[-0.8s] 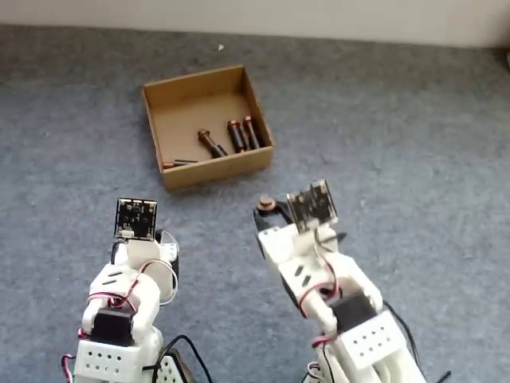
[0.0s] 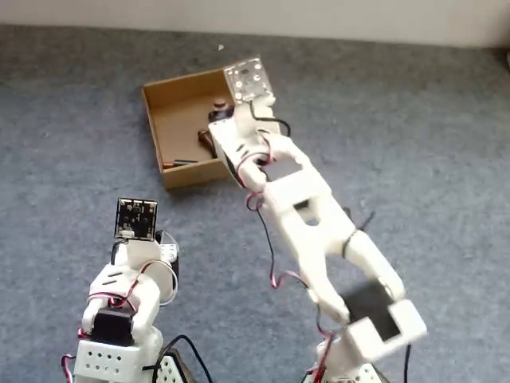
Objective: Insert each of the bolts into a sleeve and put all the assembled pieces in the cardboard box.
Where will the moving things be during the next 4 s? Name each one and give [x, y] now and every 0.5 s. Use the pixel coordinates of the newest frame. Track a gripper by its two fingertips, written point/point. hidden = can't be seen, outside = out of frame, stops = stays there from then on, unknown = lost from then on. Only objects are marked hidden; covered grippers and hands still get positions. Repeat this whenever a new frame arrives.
copper bolt in black sleeve: [224, 117] [218, 124] [209, 135] [205, 137] stops
left gripper: [162, 232]/[155, 232] [162, 232]/[155, 232] [162, 232]/[155, 232] [162, 232]/[155, 232] [162, 232]/[155, 232] [162, 233]/[155, 233] [161, 236]/[155, 236] [161, 241]/[154, 241] [160, 245]/[154, 245]
right gripper: [212, 115]/[228, 109] [209, 117]/[222, 111] [219, 130]/[229, 121] [256, 187]/[270, 182] [290, 210]/[299, 208] [295, 218]/[302, 216] [311, 240]/[318, 238] [318, 253]/[324, 252] [325, 266]/[331, 265]

